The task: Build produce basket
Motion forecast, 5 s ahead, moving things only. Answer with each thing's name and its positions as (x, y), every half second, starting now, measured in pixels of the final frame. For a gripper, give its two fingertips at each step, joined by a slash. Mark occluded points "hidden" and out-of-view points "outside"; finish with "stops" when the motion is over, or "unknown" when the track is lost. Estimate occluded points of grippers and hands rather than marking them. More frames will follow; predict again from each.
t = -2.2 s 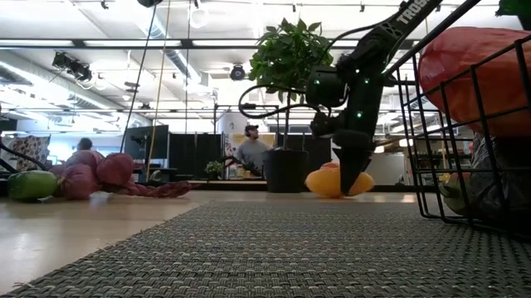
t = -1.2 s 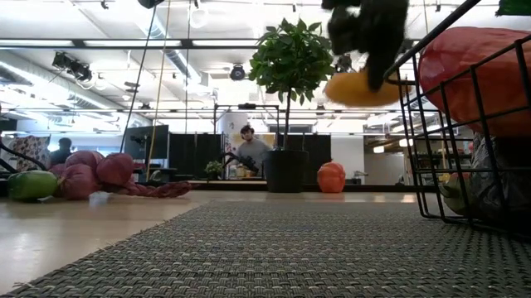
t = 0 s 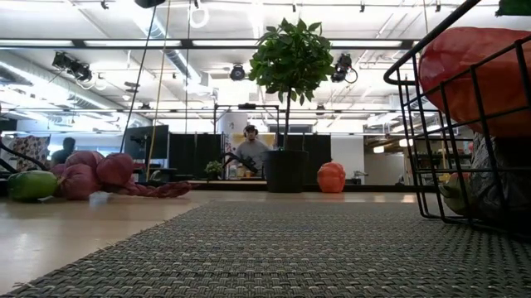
robot's left gripper: outside outside outside outside outside (272, 3)/outside outside outside outside outside outside
robot's right gripper: outside outside outside (369, 20)/(413, 64) (338, 88)/(367, 107) (331, 105)/(346, 119) (334, 134)/(345, 141) (347, 166)/(362, 170) (348, 172)/(369, 180) (336, 168)/(359, 174) (322, 158)/(347, 167)

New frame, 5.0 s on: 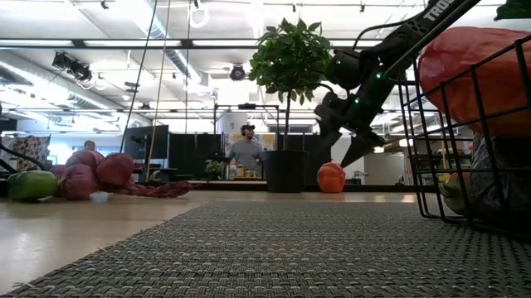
small orange pumpkin: (331, 177) (331, 177) (331, 177) (331, 177) (331, 177) (332, 177) (343, 178) stops
robot's right gripper: (322, 158)/(347, 167) (313, 151)/(340, 165) (314, 149)/(344, 164) (313, 144)/(340, 161) (314, 142)/(340, 159) (307, 156)/(333, 174) (309, 155)/(334, 172) (308, 157)/(332, 175) (317, 159)/(342, 178) (351, 162)/(383, 173) (353, 151)/(384, 163)

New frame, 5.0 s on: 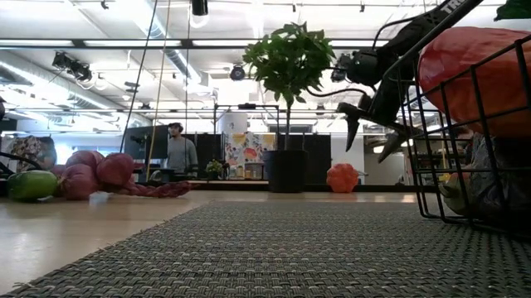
robot's right gripper: (353, 151)/(384, 163) (362, 168)/(395, 177) (343, 158)/(372, 170) (329, 161)/(356, 177) (335, 160)/(363, 175) (341, 161)/(367, 176) (342, 161)/(366, 176) (343, 162)/(368, 177) (341, 164)/(366, 178) (339, 159)/(355, 171) (348, 160)/(364, 172)

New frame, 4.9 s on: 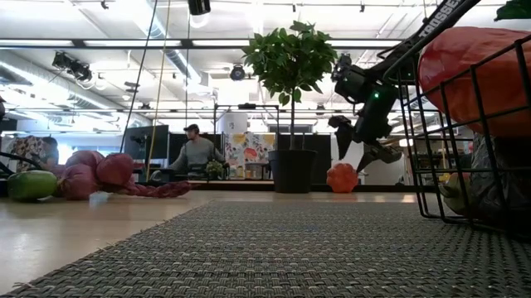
small orange pumpkin: (342, 178) (342, 178) (340, 178) (335, 180) (334, 180) (332, 180) (329, 180) (327, 180) (325, 180) (325, 179) (330, 180)
robot's right gripper: (347, 160)/(364, 172) (345, 158)/(361, 170) (340, 157)/(359, 167) (334, 163)/(356, 176) (333, 163)/(358, 178) (337, 164)/(361, 179) (326, 162)/(346, 181) (326, 169)/(347, 186) (329, 176)/(348, 190) (329, 176)/(341, 184) (350, 149)/(358, 153)

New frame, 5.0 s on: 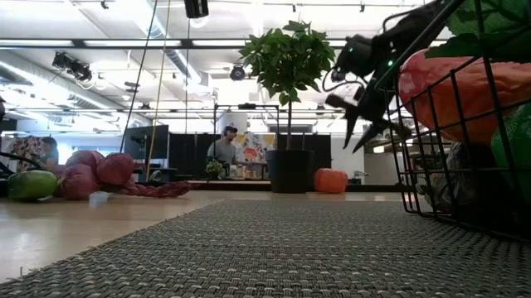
small orange pumpkin: (330, 180) (330, 180) (330, 180) (329, 180) (329, 180) (326, 180) (334, 180) (341, 180) (338, 180) stops
robot's right gripper: (350, 149)/(358, 153) (341, 160)/(362, 167) (324, 171)/(353, 177) (328, 172)/(357, 177) (324, 181)/(352, 185) (332, 184)/(346, 186) (342, 181)/(351, 182) (353, 157)/(357, 158) (351, 153)/(359, 155) (342, 156)/(370, 165) (329, 171)/(361, 182)

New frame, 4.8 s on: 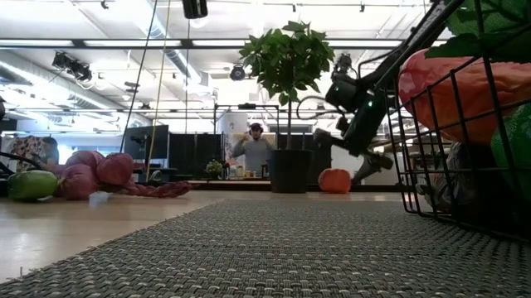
small orange pumpkin: (334, 180) (335, 180) (332, 180) (337, 174) (352, 120) (362, 56) hidden hidden hidden hidden hidden
robot's left gripper: outside outside outside outside outside (219, 5)/outside (233, 27)/(236, 5) (242, 120)/(248, 104) (235, 182)/(242, 171) (220, 209)/(226, 199) (206, 221)/(212, 211)
robot's right gripper: (326, 172)/(358, 184) (326, 175)/(357, 186) (327, 174)/(353, 183) (328, 175)/(348, 183) (345, 126)/(367, 139) outside/(420, 31) outside outside outside outside outside

